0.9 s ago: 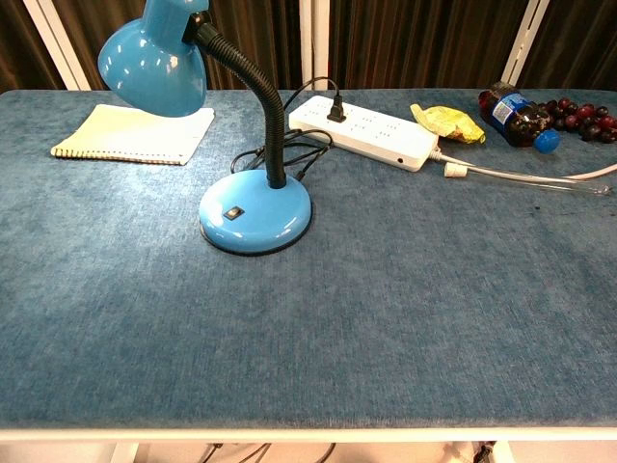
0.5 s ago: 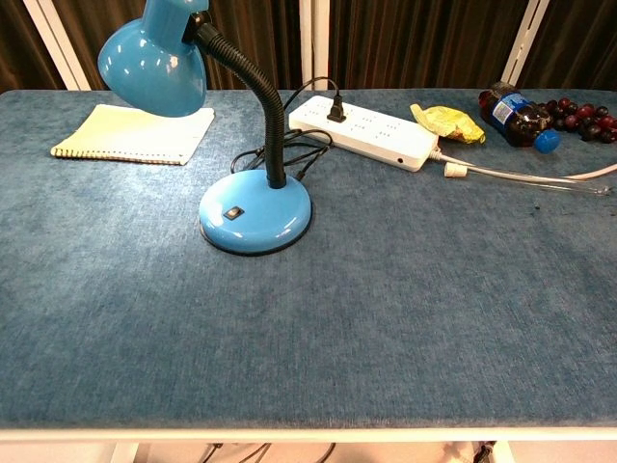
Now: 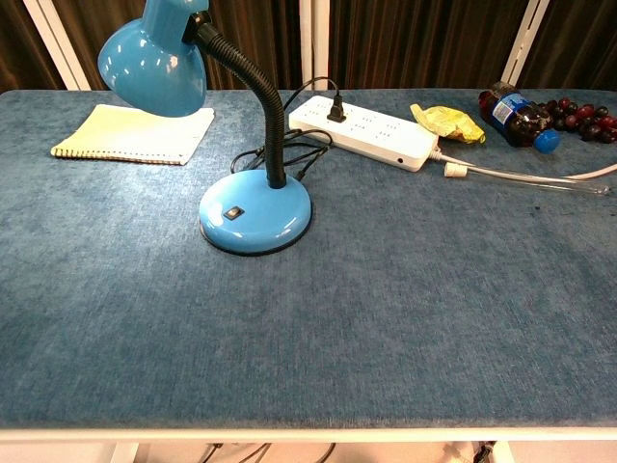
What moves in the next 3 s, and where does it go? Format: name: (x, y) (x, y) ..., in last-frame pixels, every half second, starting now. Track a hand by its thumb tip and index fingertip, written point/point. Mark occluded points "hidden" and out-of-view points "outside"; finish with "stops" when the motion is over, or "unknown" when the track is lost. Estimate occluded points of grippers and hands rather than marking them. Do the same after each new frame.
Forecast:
robot hand: outside (76, 260)/(145, 173) (165, 268)/(228, 203) (171, 259)/(228, 203) (176, 261)/(237, 209) (180, 263)/(241, 209) (121, 211)/(174, 150)

